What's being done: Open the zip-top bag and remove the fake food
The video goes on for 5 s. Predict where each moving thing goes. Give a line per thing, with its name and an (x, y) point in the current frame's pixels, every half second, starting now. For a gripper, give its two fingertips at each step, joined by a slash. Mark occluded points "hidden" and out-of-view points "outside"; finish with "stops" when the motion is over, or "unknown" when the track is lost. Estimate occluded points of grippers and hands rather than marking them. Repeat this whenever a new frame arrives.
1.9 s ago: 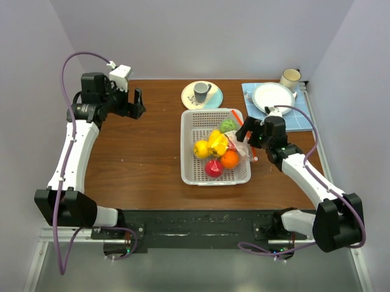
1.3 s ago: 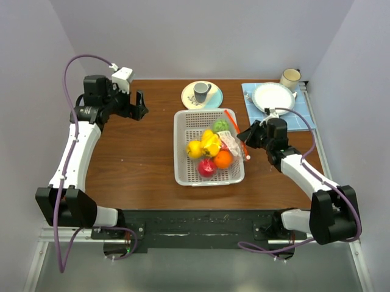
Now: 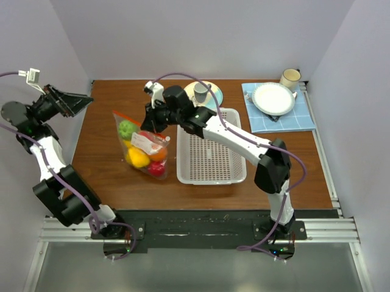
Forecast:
clear zip-top bag with orange zipper: (142, 145) (145, 143) (145, 142) (144, 146) (142, 149) (145, 150) (147, 152) (146, 152) (146, 152) (147, 148) (147, 142)
bumpy green fake fruit: (127, 130) (127, 125) (126, 125) (127, 131) (124, 135) (128, 136) (129, 138) (126, 140) (127, 136) (127, 135) (126, 130)
small bright red fake fruit: (144, 137) (144, 134) (143, 133) (145, 139) (143, 143) (147, 145) (147, 146) (145, 145) (146, 143) (146, 139) (145, 133)
dark red fake apple: (157, 169) (160, 159) (161, 156) (163, 164) (162, 165) (165, 168) (166, 167) (165, 165) (163, 168) (165, 161) (164, 153)
fake orange: (158, 153) (159, 145) (159, 142) (160, 148) (159, 150) (162, 152) (164, 153) (162, 150) (162, 151) (161, 147) (161, 139)
yellow fake bell pepper: (139, 157) (142, 152) (141, 151) (143, 158) (142, 162) (146, 163) (147, 164) (146, 163) (145, 163) (146, 158) (146, 151)
round yellow fake fruit: (133, 157) (136, 151) (136, 149) (136, 157) (135, 159) (139, 161) (139, 162) (137, 162) (136, 161) (137, 157) (137, 150)
yellow fake pear: (130, 143) (133, 138) (133, 137) (133, 144) (132, 146) (135, 148) (137, 148) (136, 145) (135, 144) (135, 141) (135, 135)
robot's left gripper: (86, 95)/(92, 97) (126, 107)/(127, 112) (126, 99)/(128, 105) (120, 59)/(120, 65) (105, 26)/(113, 47) (108, 61)/(122, 79) (132, 106)/(137, 122) (132, 110)/(136, 129) (129, 102)/(134, 123) (132, 111)/(136, 128) (135, 122)/(135, 122)
robot's right gripper: (143, 127)/(143, 127) (138, 123)/(138, 123) (137, 124)/(137, 124) (143, 130)/(143, 130) (140, 134)/(140, 134) (144, 135)/(144, 135) (145, 137)/(145, 137) (142, 134)/(142, 134) (143, 134)/(143, 134) (142, 129)/(142, 129) (138, 130)/(149, 114)

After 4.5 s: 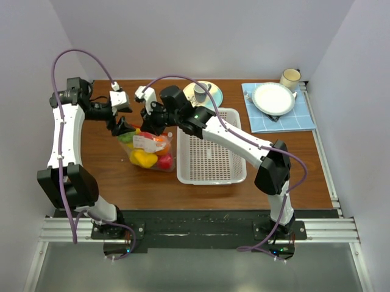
clear zip-top bag with orange zipper: (147, 148) (147, 142) (146, 140) (145, 139) (145, 139) (145, 138) (145, 138) (145, 139) (145, 142) (148, 145) (149, 145)
bumpy green fake fruit: (127, 135) (126, 130) (123, 132) (122, 132) (122, 132) (122, 132) (124, 132) (128, 126) (131, 124) (135, 126) (135, 126)
small bright red fake fruit: (146, 139) (145, 133) (143, 132) (142, 131) (142, 131) (141, 130) (142, 130) (145, 130) (147, 133) (150, 134) (150, 134)
dark red fake apple: (165, 161) (164, 153) (165, 148) (165, 148) (164, 148) (164, 147) (163, 148) (161, 156) (157, 162) (159, 164) (159, 164)
fake orange: (161, 147) (161, 139) (160, 134) (158, 134) (158, 134) (158, 133) (157, 134) (157, 139) (157, 144) (160, 146) (161, 146)
yellow fake bell pepper: (146, 158) (146, 151) (147, 149) (147, 149) (147, 149) (147, 149) (145, 148) (142, 149) (140, 151) (143, 151) (143, 151)
yellow fake pear: (135, 141) (135, 135) (135, 134) (134, 134) (134, 133) (134, 133) (133, 133) (136, 133) (136, 137) (139, 137) (139, 137)
robot's left gripper: (132, 111)/(136, 128) (135, 122)/(135, 122) (131, 126)/(131, 126) (130, 125)/(130, 125) (130, 125)/(130, 125) (130, 125)/(130, 125) (129, 119)/(132, 128) (153, 93)/(156, 113) (162, 109)/(162, 113) (159, 112)/(159, 127) (160, 116)/(160, 128)
robot's right gripper: (142, 129)/(142, 129) (138, 130)/(149, 114) (169, 127)/(182, 115) (163, 129)/(169, 122) (163, 122)/(167, 117) (163, 124)/(166, 120) (163, 125)/(163, 125) (155, 122)/(155, 122) (155, 132)/(155, 132) (159, 130)/(159, 130) (159, 130)/(159, 130)

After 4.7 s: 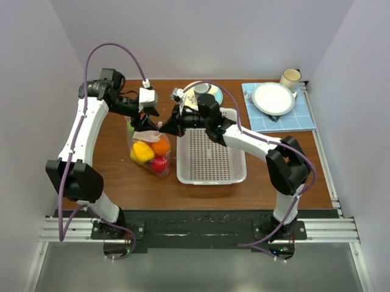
clear zip-top bag with orange zipper: (149, 145) (149, 145) (148, 145) (147, 145) (147, 143) (147, 139) (145, 135) (145, 132) (151, 137) stops
bumpy green fake fruit: (135, 127) (135, 126) (133, 127) (129, 130) (127, 132) (128, 132) (127, 129) (127, 127) (133, 131) stops
small bright red fake fruit: (150, 134) (150, 134) (149, 135) (148, 135) (147, 134) (149, 131) (147, 129) (146, 127) (152, 132) stops
dark red fake apple: (159, 164) (160, 164) (161, 163) (164, 161) (166, 158) (170, 154) (169, 148) (167, 143) (170, 147) stops
fake orange: (161, 146) (161, 146) (161, 145) (161, 143) (162, 141) (164, 138) (162, 132) (161, 128) (168, 132) stops
yellow fake bell pepper: (143, 151) (143, 151) (144, 152) (145, 154) (147, 154) (151, 152) (150, 148) (150, 145) (154, 149) stops
round yellow fake fruit: (138, 154) (138, 154) (138, 154) (139, 156) (140, 157) (143, 156) (140, 151) (138, 147) (142, 146) stops
yellow fake pear: (139, 137) (139, 137) (139, 137) (140, 136) (140, 135) (141, 134) (139, 132) (138, 130) (144, 130) stops
robot's left gripper: (159, 115)/(159, 128) (161, 117)/(160, 128) (160, 119)/(160, 126) (162, 119)/(161, 126) (161, 123)/(161, 125) (140, 119)/(140, 120) (111, 119)/(111, 120) (113, 117)/(114, 119) (125, 128)/(126, 130) (125, 130)/(125, 132) (124, 127)/(126, 134)
robot's right gripper: (159, 130)/(159, 130) (159, 130)/(159, 130) (159, 130)/(159, 130) (158, 129)/(158, 129) (159, 128)/(159, 128) (166, 122)/(166, 122) (169, 119)/(169, 119) (163, 121)/(166, 117) (162, 127)/(169, 115) (157, 125)/(163, 115) (160, 123)/(160, 123)

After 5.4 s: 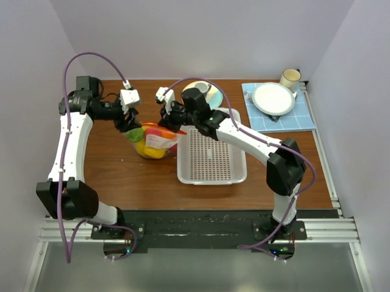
clear zip-top bag with orange zipper: (153, 139) (149, 142) (151, 140) (150, 139) (141, 127) (125, 120) (126, 138) (130, 141) (131, 142) (129, 144) (132, 142)
bumpy green fake fruit: (135, 134) (131, 139) (134, 137) (134, 136) (125, 123) (113, 125) (121, 148) (128, 151) stops
small bright red fake fruit: (153, 134) (150, 139) (152, 137) (152, 136) (143, 124) (130, 118) (137, 138) (143, 144) (144, 144) stops
dark red fake apple: (171, 148) (171, 148) (171, 149) (170, 150) (158, 140) (135, 122) (129, 128) (133, 128) (134, 129) stops
fake orange: (169, 135) (165, 138) (168, 134) (168, 135) (156, 126) (138, 112) (135, 128) (141, 132) (143, 133) stops
yellow fake bell pepper: (155, 150) (154, 154) (155, 153) (154, 152) (144, 141) (126, 129) (116, 139) (118, 140) (120, 140) stops
round yellow fake fruit: (143, 148) (142, 150) (143, 149) (142, 148) (131, 137) (112, 132) (105, 146) (108, 145) (110, 146) (112, 149) (113, 147)
yellow fake pear: (146, 132) (143, 132) (146, 129) (146, 127) (134, 115) (116, 102) hidden hidden hidden (134, 144) (134, 142)
robot's left gripper: (138, 112)/(142, 124) (149, 104)/(153, 115) (139, 109)/(144, 122) (140, 115)/(145, 127) (144, 106)/(144, 106) (115, 113)/(115, 113) (134, 144)/(134, 144) (135, 143)/(135, 143) (136, 142)/(136, 142) stops
robot's right gripper: (158, 124)/(158, 124) (150, 126)/(150, 126) (156, 119)/(156, 119) (156, 119)/(156, 119) (154, 114)/(156, 112) (152, 114)/(160, 106) (142, 141)/(147, 136) (147, 152)/(150, 150) (139, 146)/(142, 144) (140, 145)/(143, 143) (137, 172)/(138, 170)

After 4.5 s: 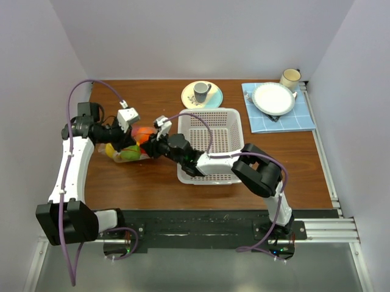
clear zip-top bag with orange zipper: (129, 144) (132, 141) (135, 139) (132, 145) (132, 148) (131, 152) (134, 157) (136, 157) (137, 156) stops
bumpy green fake fruit: (130, 152) (130, 149) (130, 147) (131, 153) (134, 158) (136, 162) (136, 167) (136, 169) (138, 170) (152, 165) hidden
small bright red fake fruit: (145, 148) (146, 146) (147, 144) (147, 149) (148, 151) (149, 153) (150, 157) stops
fake orange: (145, 136) (146, 134) (146, 131) (147, 137) (146, 139) (144, 139) (146, 141) (148, 141) stops
yellow fake bell pepper: (121, 144) (121, 142) (122, 140) (123, 145) (124, 149) (124, 155) (123, 162) stops
yellow fake pear: (134, 144) (134, 142) (133, 140) (135, 144) (134, 146) (133, 150) (133, 152) (135, 151) (136, 150) stops
robot's left gripper: (136, 142)/(136, 142) (137, 139)/(137, 139) (137, 136)/(137, 136) (137, 146)/(137, 146) (133, 135)/(140, 146) (122, 139)/(130, 148) (124, 149)/(131, 157) (127, 152)/(133, 161) (130, 152)/(135, 161) (129, 151)/(134, 158) (129, 151)/(135, 158)
robot's right gripper: (140, 145)/(143, 143) (136, 175)/(138, 172) (146, 176)/(150, 171) (144, 149)/(149, 144) (140, 157)/(150, 148) (137, 163)/(151, 151) (138, 178)/(152, 164) (135, 181)/(148, 166) (133, 180)/(146, 167) (148, 177)/(159, 166) (187, 139)/(202, 132)

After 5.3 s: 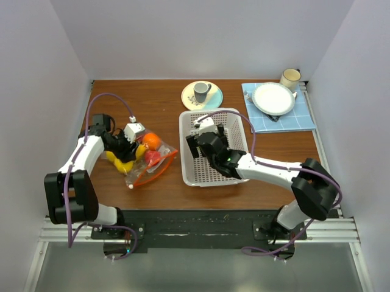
white perforated basket: (215, 147) (215, 147) (216, 147) (216, 147) (216, 147) (216, 147) (217, 147) (223, 148) stops
bumpy green fake fruit: hidden (224, 157) (225, 153) (225, 153) (225, 153) (225, 153) (226, 153) (231, 151) stops
small bright red fake fruit: (152, 158) (156, 158) (157, 158) (157, 157) hidden hidden (159, 161) (174, 154) hidden (210, 153) (207, 160)
fake orange: (151, 141) (154, 145) (154, 146) (154, 146) (156, 146) (158, 148) stops
yellow fake bell pepper: (124, 164) (127, 167) (127, 167) (127, 168) (130, 168) stops
robot's left gripper: (130, 151)/(136, 158) (121, 132)/(129, 141) (121, 139)/(128, 145) (121, 139)/(127, 145) (125, 142)/(131, 149) (125, 142)/(131, 149) (125, 143)/(131, 149) (125, 143)/(130, 149) (127, 144)/(128, 145) stops
robot's right gripper: (195, 144)/(215, 136) (160, 156)/(180, 142) (159, 184)/(169, 172) (155, 175)/(168, 163) (144, 167)/(159, 154) (153, 175)/(168, 163) (156, 171)/(166, 162) (169, 168)/(179, 159) (199, 144)/(212, 139) (181, 148)/(201, 136) (168, 174)/(172, 170)

